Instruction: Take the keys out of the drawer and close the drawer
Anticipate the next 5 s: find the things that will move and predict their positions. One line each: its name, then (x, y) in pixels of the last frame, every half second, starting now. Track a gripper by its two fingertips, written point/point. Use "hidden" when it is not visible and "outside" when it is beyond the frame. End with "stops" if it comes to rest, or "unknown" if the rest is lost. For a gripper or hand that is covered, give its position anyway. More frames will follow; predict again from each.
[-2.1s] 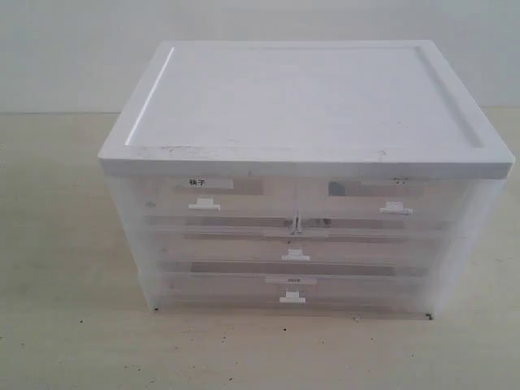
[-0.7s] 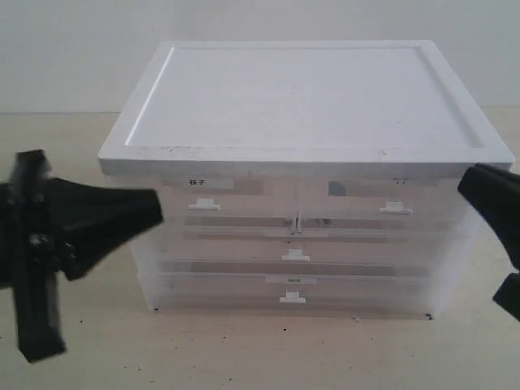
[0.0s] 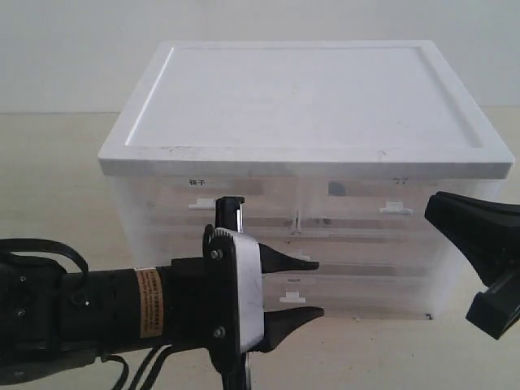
bunch of keys with blue fob: (309, 223) (309, 223) (309, 223) (309, 223) (310, 231) (312, 240) (312, 241) (313, 241) (314, 241) (314, 275) (314, 283)
wide clear plastic drawer: (297, 226) (297, 226) (297, 226) (297, 226) (298, 243) (299, 262) (299, 262) (300, 262) (301, 262) (301, 296) (301, 304)
robot's left gripper: (314, 265)/(318, 311) (312, 263)/(313, 304) (303, 243)/(305, 281) (302, 254)/(303, 259) (311, 271)/(311, 275) (323, 355)/(322, 361) (310, 258)/(324, 321) (281, 258)/(292, 312) (288, 282)/(291, 303) (282, 342)/(282, 353) (281, 313)/(286, 364)

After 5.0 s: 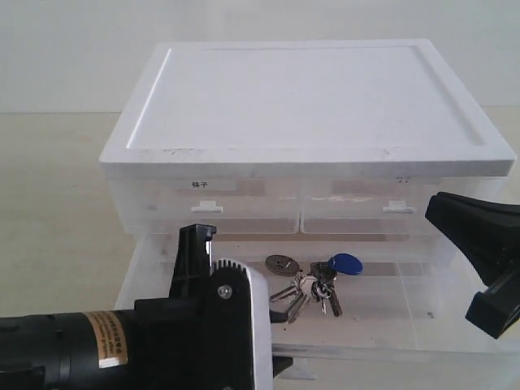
bunch of keys with blue fob: (314, 283) (314, 283) (314, 283) (314, 283) (313, 282) (313, 280) (313, 280) hidden hidden (318, 314) hidden
wide clear plastic drawer: (301, 304) (301, 304) (301, 304) (301, 304) (300, 303) (298, 301) (298, 301) (299, 305) (301, 318) (303, 331) (305, 333)
robot's left gripper: (280, 319)/(284, 361) (318, 249)/(364, 318) (323, 247)/(374, 294) (300, 261)/(346, 301) (305, 253)/(349, 294) (326, 263)/(368, 311) (353, 283)/(366, 362) (312, 359)/(312, 387) outside outside (367, 282)/(400, 381)

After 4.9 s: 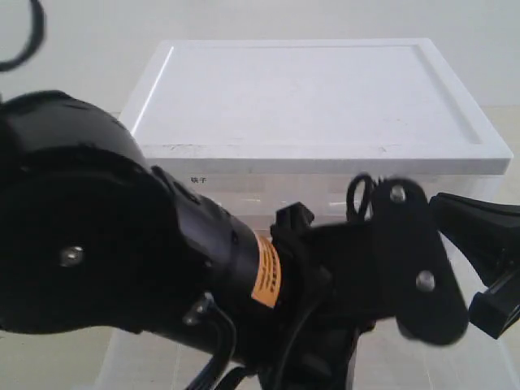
bunch of keys with blue fob: hidden (322, 319) (322, 331) (325, 339) (327, 343) (324, 328) (317, 290) (333, 292) hidden hidden hidden
wide clear plastic drawer: (305, 333) (305, 333) (305, 333) (305, 333) (305, 333) (305, 333) (305, 333) (305, 333) (305, 333) (305, 333) (303, 315)
robot's left gripper: (361, 327)/outside (320, 281)/(352, 350) (329, 307)/(344, 344) (327, 308)/(329, 315) (317, 270)/(323, 288) (323, 309)/(334, 347) (328, 264)/(330, 270) (352, 268)/(353, 277) outside outside outside

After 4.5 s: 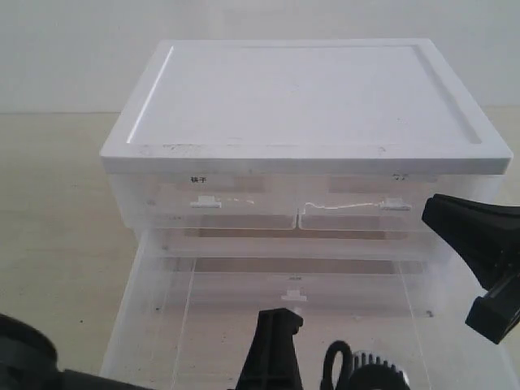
bunch of keys with blue fob: hidden hidden hidden (291, 313) (288, 294) (299, 385) (286, 323) (280, 338) stops
wide clear plastic drawer: (305, 333) (303, 315) (302, 297) (300, 258) (297, 234) (297, 234) (297, 232) (297, 229) (295, 216) (293, 207) (291, 202)
white-topped plastic drawer cabinet: (302, 171) (301, 167) (299, 162) (299, 162) (299, 162) (299, 162) (299, 162) (299, 162) (299, 162) (297, 159) (296, 158)
robot's left gripper: outside outside (326, 375)/(327, 383) (310, 291)/(311, 298) (307, 266)/(308, 272) (326, 348)/(327, 354) (312, 286)/(316, 305) (298, 302)/(300, 308) (298, 261)/(299, 266) (288, 232)/(289, 236) (290, 229)/(291, 233)

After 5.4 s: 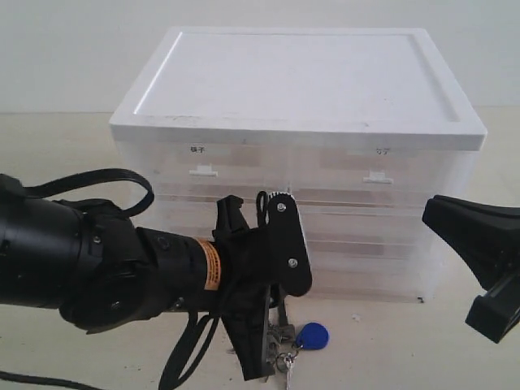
wide clear plastic drawer: (291, 202) (289, 199) (289, 199) (286, 194) (283, 188) (283, 188) (275, 189) (268, 191) (261, 190) stops
white-topped plastic drawer cabinet: (296, 158) (294, 154) (294, 154) (292, 151) (289, 147) (289, 147) (283, 147) (276, 148) (271, 149) stops
robot's left gripper: (291, 283)/(292, 288) (285, 260)/(287, 264) (288, 298)/(289, 302) (280, 268)/(281, 272) (290, 240)/(292, 243) (231, 115)/(234, 118) (140, 79)/(143, 79) (126, 150)/(129, 150) (64, 35)/(67, 35) (146, 10)/(148, 9) (134, 17)/(136, 16)
robot's right gripper: (428, 207)/(428, 206) (428, 207)/(428, 206) (428, 207)/(428, 207) (428, 207)/(428, 207) (427, 208)/(427, 208) (496, 188)/(496, 188) (491, 141)/(491, 141) (454, 139)/(454, 139) (466, 132)/(466, 132) outside (474, 141)/(475, 141)

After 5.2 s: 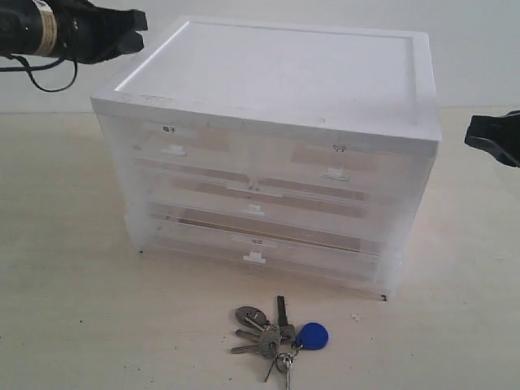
wide clear plastic drawer: (260, 190) (264, 188) (268, 187) (277, 186) (308, 192) (314, 193) (306, 194) (297, 195) stops
white-topped plastic drawer cabinet: (270, 149) (272, 147) (274, 145) (282, 145) (312, 149) (318, 150) (311, 151) (302, 151) stops
robot's left gripper: (150, 44)/(152, 43) (163, 80)/(165, 79) (148, 104)/(150, 104) (138, 112)/(141, 113) (166, 124)/(168, 124) (137, 82)/(140, 83) (129, 77)/(132, 77) (108, 74)/(111, 75) outside outside outside
robot's right gripper: (470, 136)/(470, 136) (458, 124)/(459, 124) (451, 120)/(451, 120) (436, 95)/(436, 95) (420, 62)/(420, 62) (509, 36)/(510, 36) (458, 79)/(459, 79) (465, 70)/(465, 70) outside stops

